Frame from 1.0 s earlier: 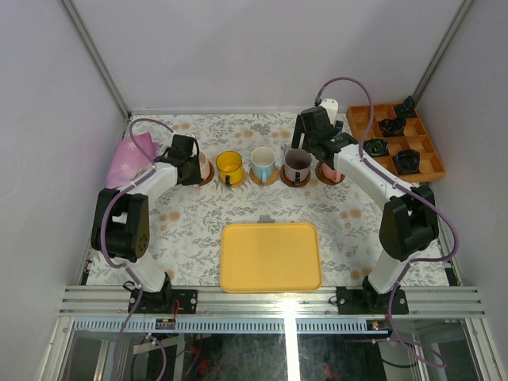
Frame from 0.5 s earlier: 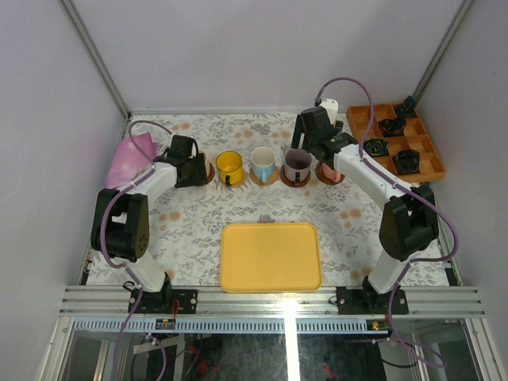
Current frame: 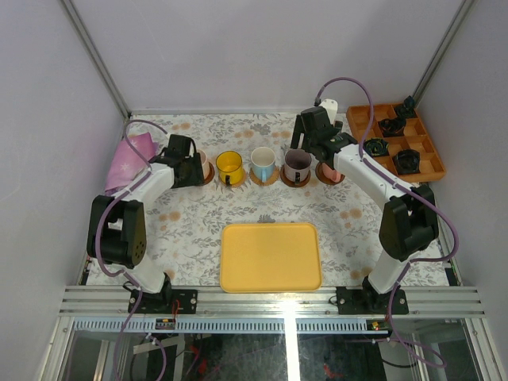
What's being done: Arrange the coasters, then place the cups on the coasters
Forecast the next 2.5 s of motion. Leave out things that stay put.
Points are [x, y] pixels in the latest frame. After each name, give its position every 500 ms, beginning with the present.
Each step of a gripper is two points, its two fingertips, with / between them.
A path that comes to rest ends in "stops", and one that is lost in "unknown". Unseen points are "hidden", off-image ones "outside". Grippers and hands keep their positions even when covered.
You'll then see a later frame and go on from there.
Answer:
robot's left gripper: [183, 184]/[199, 182] [178, 186]/[193, 183] [178, 184]/[194, 180] [164, 166]/[190, 157] [122, 163]/[144, 144] [124, 167]/[147, 150]
robot's right gripper: [299, 141]/[324, 145] [299, 142]/[324, 146] [300, 142]/[325, 146] [332, 125]/[360, 134] [392, 133]/[418, 151] [400, 142]/[426, 160]

